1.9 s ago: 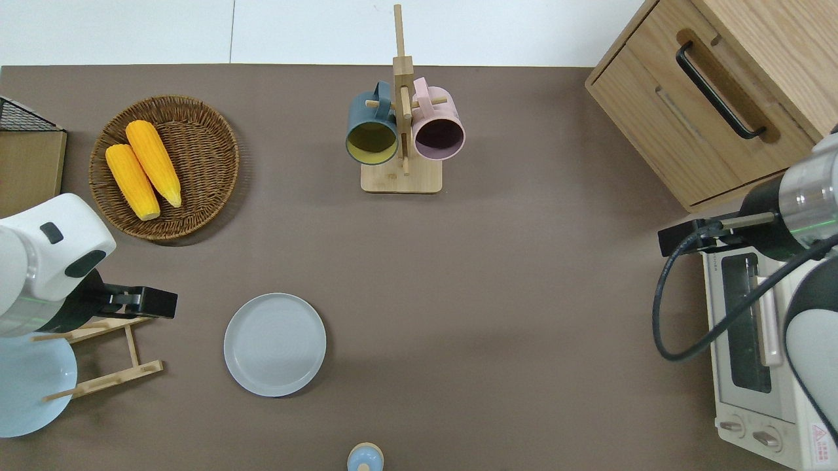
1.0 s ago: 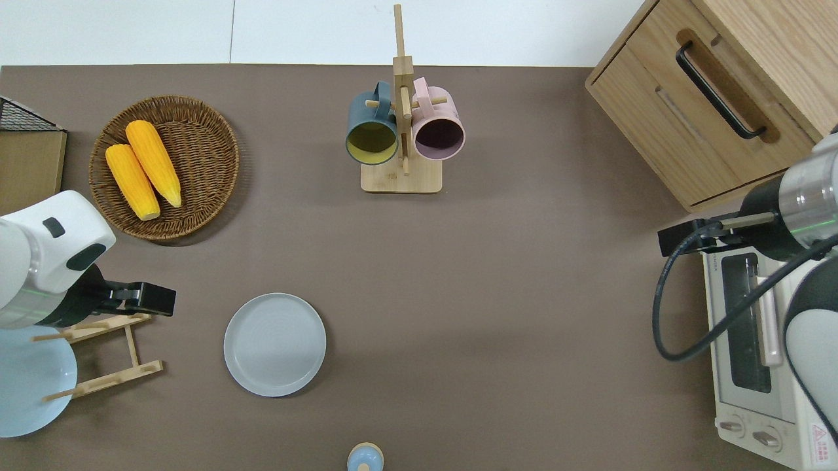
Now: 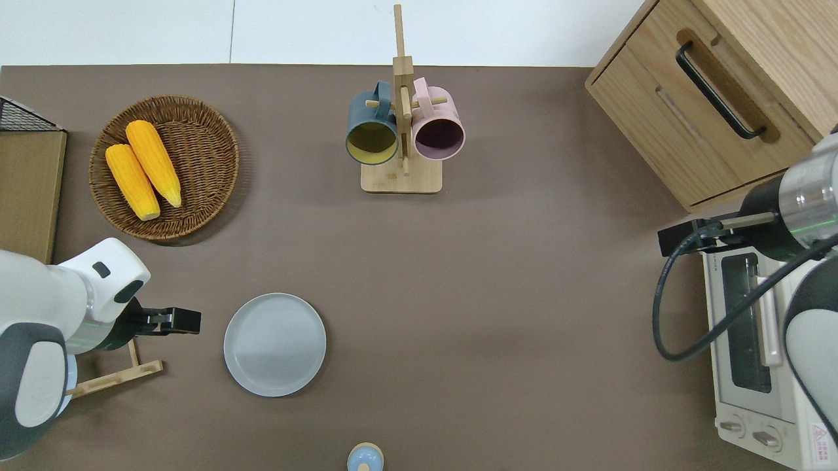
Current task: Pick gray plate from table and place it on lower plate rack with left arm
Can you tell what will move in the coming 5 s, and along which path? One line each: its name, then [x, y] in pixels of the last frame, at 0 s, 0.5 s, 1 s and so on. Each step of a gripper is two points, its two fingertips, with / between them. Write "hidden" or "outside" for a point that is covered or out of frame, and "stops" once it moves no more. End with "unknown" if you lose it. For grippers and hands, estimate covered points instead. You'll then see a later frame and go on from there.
gray plate: [275, 344] [275, 344] [275, 344] [275, 344] [275, 344] [284, 344] [286, 343] [272, 343] [237, 341] [191, 339] [149, 344]
left gripper: [196, 322]/[200, 321] [233, 349]/[235, 346] [246, 357]/[249, 355] [262, 352]/[265, 350] [266, 350]/[269, 347] [261, 348]/[264, 347] [256, 347]/[259, 346] [234, 343]/[236, 342] [185, 338]/[187, 338] [129, 336]/[132, 336] [92, 339]/[96, 339]

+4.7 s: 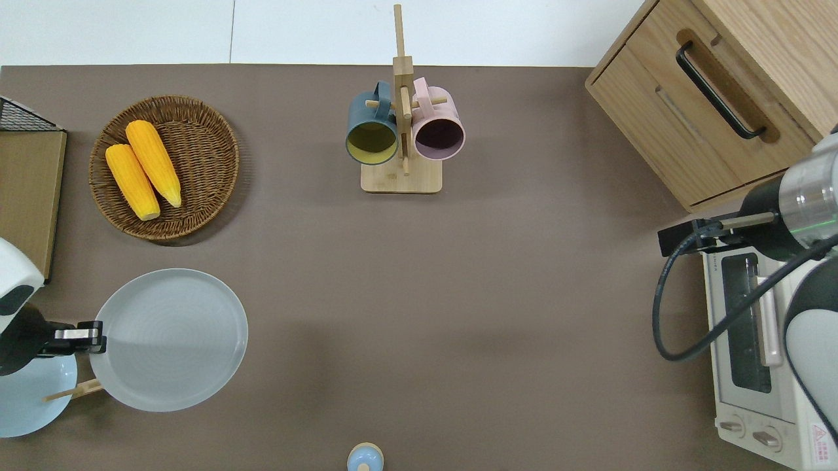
gray plate: [169, 339] [132, 349] [95, 359] [65, 368] hidden hidden hidden [105, 364] [101, 363] [93, 352] [93, 352]
left gripper: [102, 336]/[106, 336] [83, 341]/[86, 342] [63, 347]/[67, 347] [49, 349]/[53, 350] [61, 340]/[64, 342] [79, 331]/[82, 333] [109, 323]/[112, 326] [121, 321]/[123, 324] [122, 318]/[125, 321] [118, 301]/[128, 308] [133, 287]/[141, 293]

